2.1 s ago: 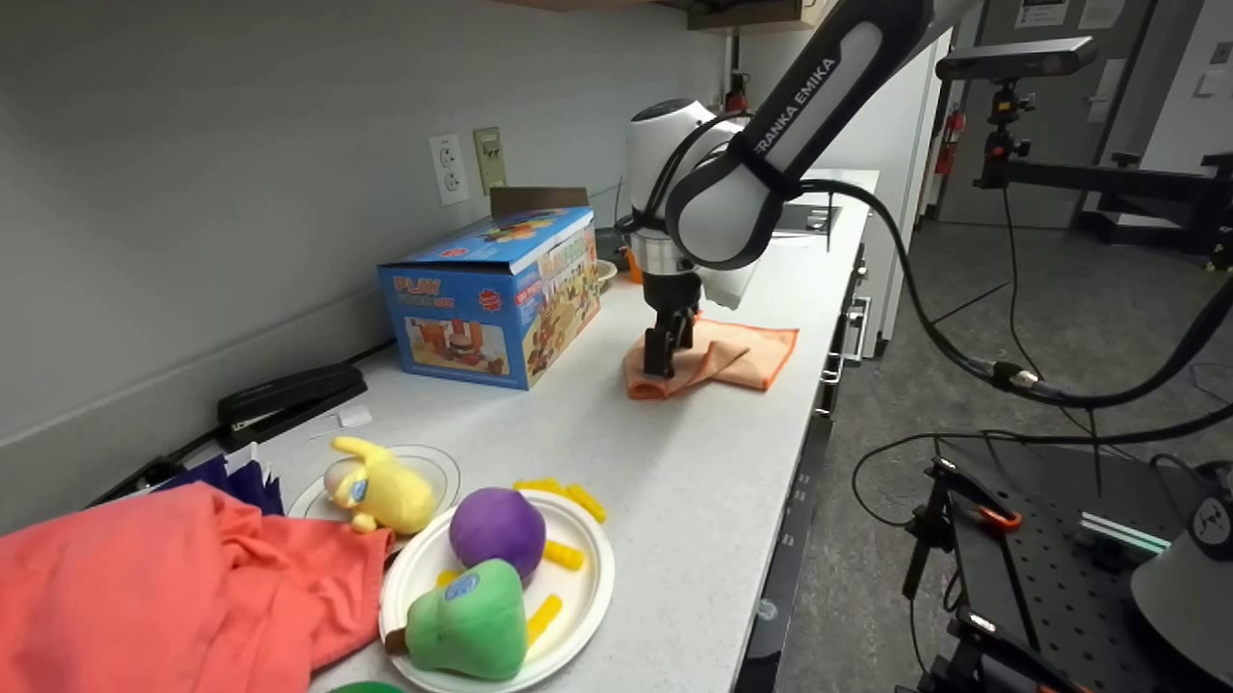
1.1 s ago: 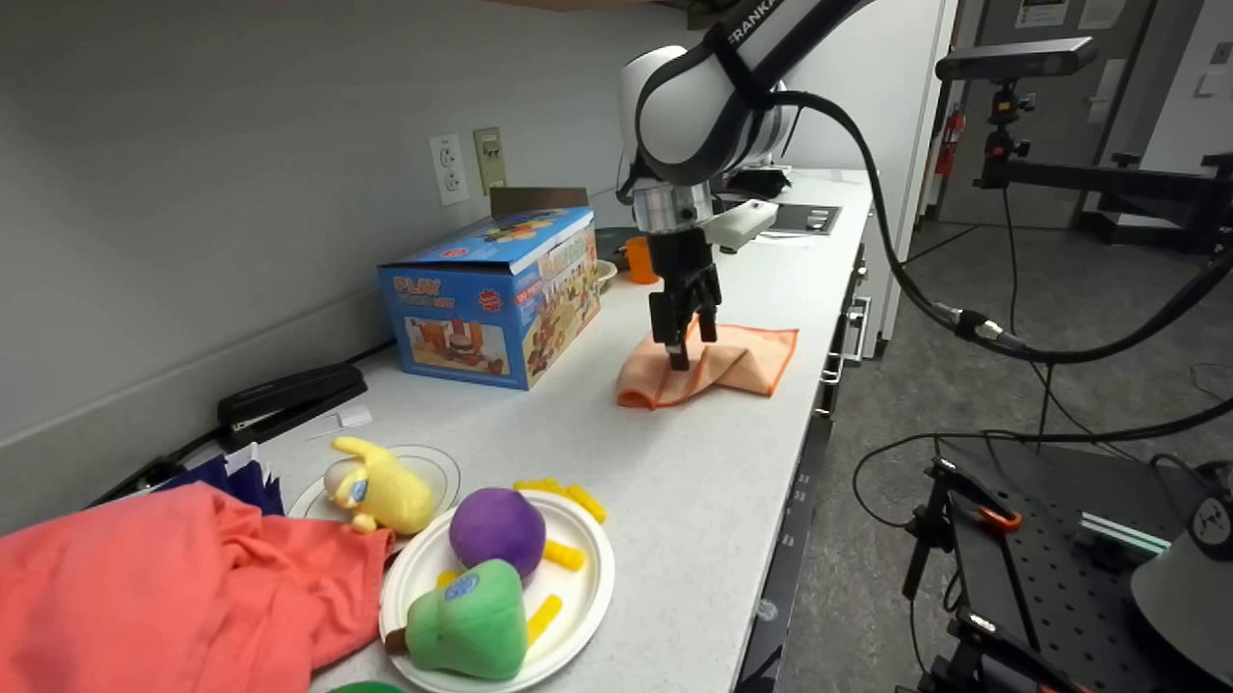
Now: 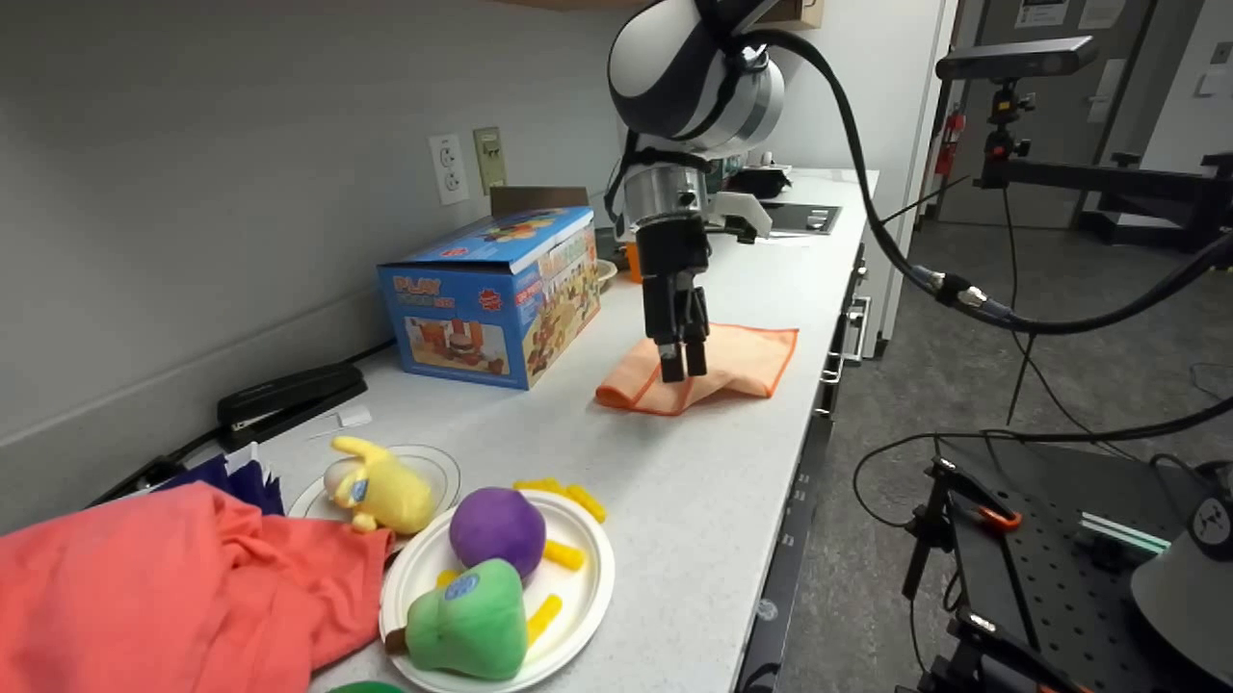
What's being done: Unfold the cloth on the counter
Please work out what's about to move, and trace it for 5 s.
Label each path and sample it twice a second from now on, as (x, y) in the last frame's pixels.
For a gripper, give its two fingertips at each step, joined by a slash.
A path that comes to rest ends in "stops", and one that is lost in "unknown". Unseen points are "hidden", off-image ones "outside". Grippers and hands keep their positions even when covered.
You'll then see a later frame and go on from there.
gripper: (699, 375)/(679, 383) (700, 361)/(686, 376) (708, 376)/(701, 402) (707, 373)/(701, 399) (717, 364)/(711, 386) (721, 367)/(719, 392) (732, 380)/(731, 406) (725, 378)/(724, 403) (719, 376)/(723, 392) (730, 383)/(740, 396) (760, 409)/(783, 414)

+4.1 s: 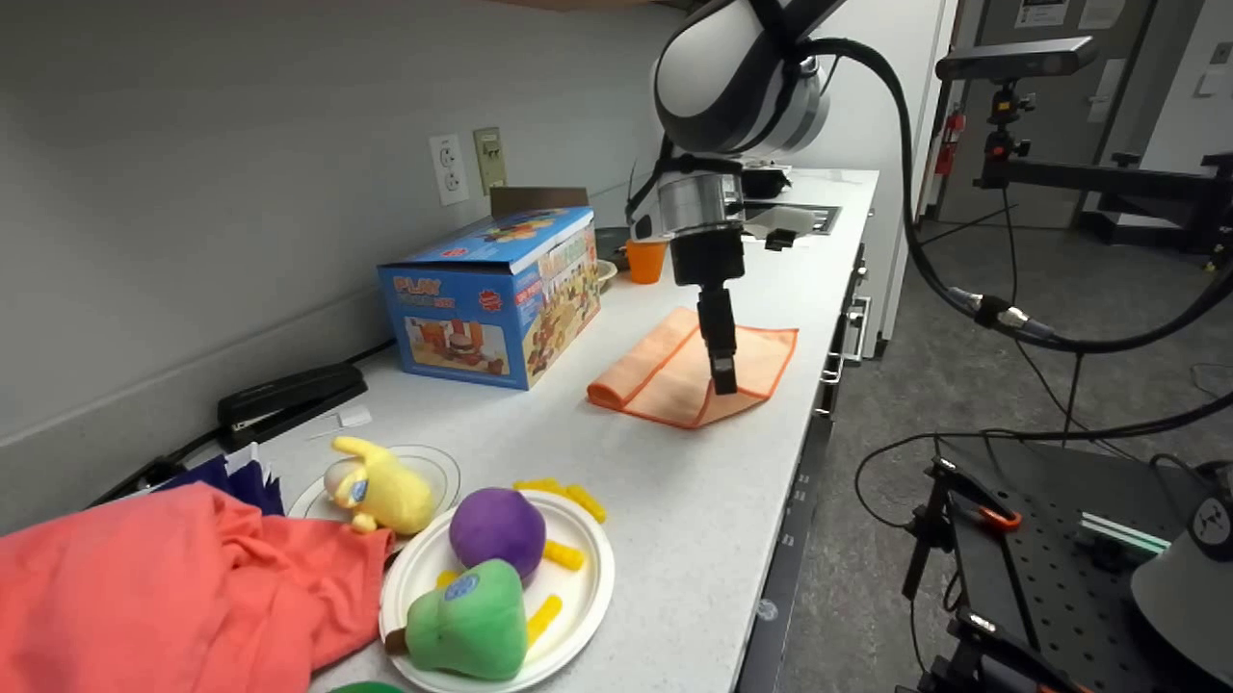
gripper: (722, 377)/(728, 392) (739, 390)/(752, 400) (759, 407)/(781, 412) (705, 368)/(712, 388) (674, 359)/(663, 396) (680, 375)/(660, 409) (673, 377)/(646, 405) (665, 370)/(633, 397) (660, 356)/(622, 382) (646, 352)/(601, 375) (622, 334)/(572, 353)

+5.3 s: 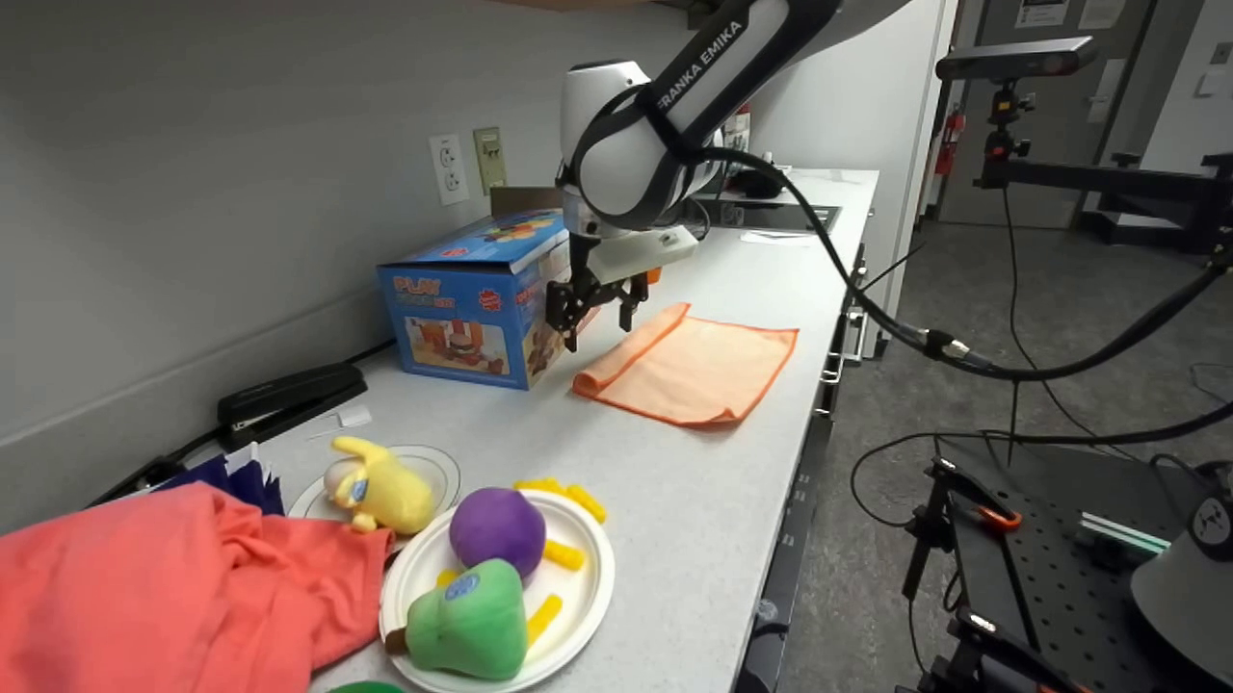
orange cloth: (690, 366) (690, 366) (690, 366) (690, 366) (690, 366) (685, 366) (676, 362) (662, 356) (661, 353) (712, 361) (747, 370)
gripper: (622, 328)/(572, 347) (632, 331)/(587, 353) (633, 332)/(587, 354) (652, 334)/(607, 358) (668, 348)/(625, 373) (658, 348)/(615, 373) (651, 343)/(608, 366) (634, 334)/(592, 357) (630, 328)/(587, 349) (677, 337)/(636, 362) (717, 340)/(678, 367)

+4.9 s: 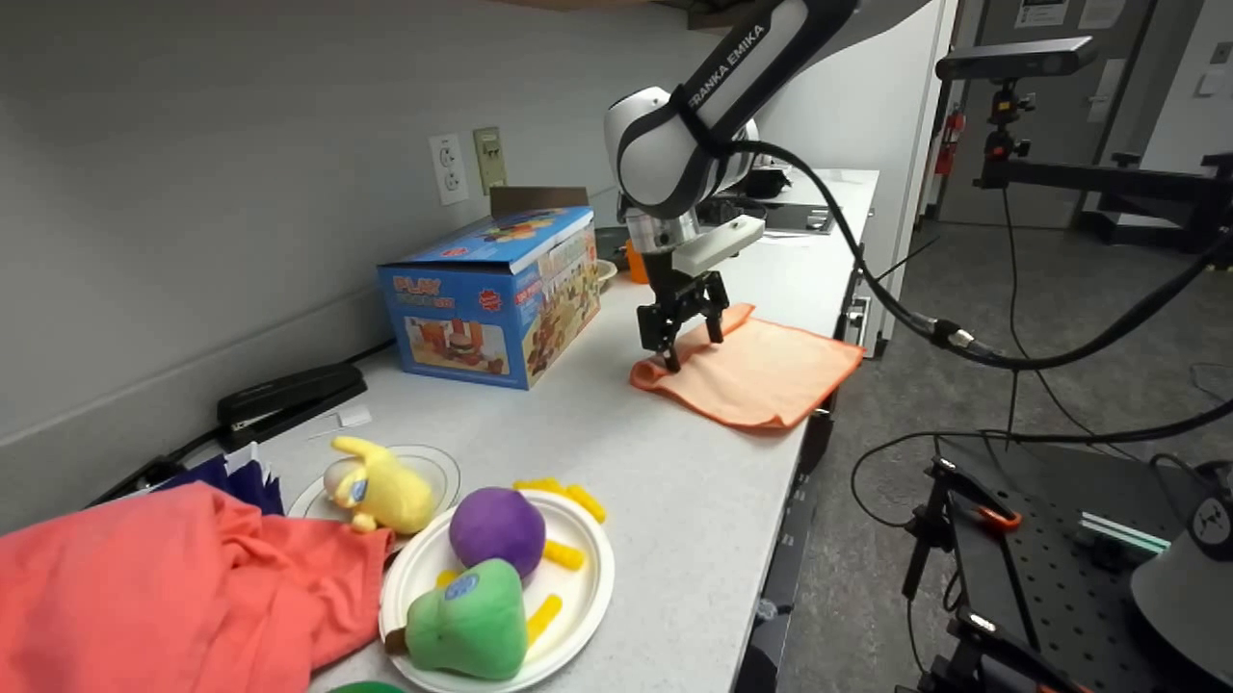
gripper: (715, 341)/(677, 369) (725, 339)/(688, 366) (729, 343)/(692, 372) (723, 335)/(686, 362) (719, 337)/(682, 364) (712, 349)/(677, 379) (690, 348)/(651, 375) (652, 319)/(614, 344) (643, 291)/(608, 318) (679, 289)/(645, 318) (733, 251)/(696, 274)

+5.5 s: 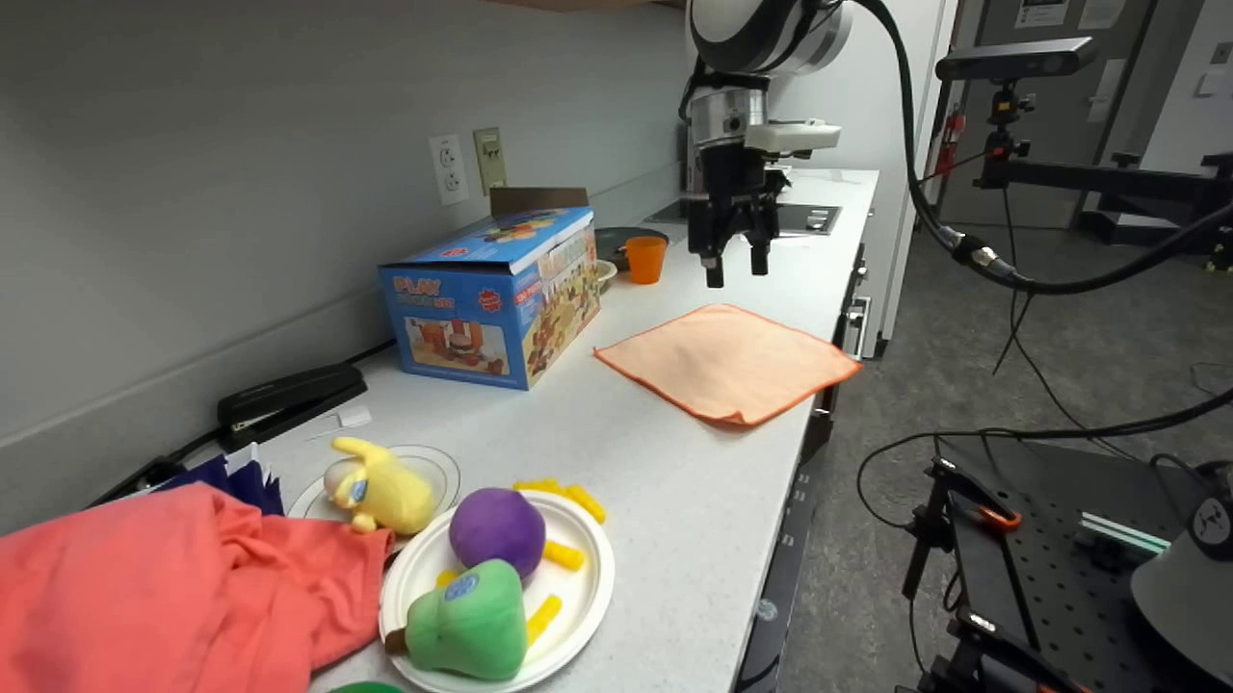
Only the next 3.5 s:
gripper: (759, 273)/(719, 286) (731, 325)/(691, 341) (711, 342)/(671, 359) (709, 357)/(680, 377) (703, 356)/(688, 382) (711, 332)/(694, 354) (744, 274)/(725, 288) (757, 255)/(735, 261)

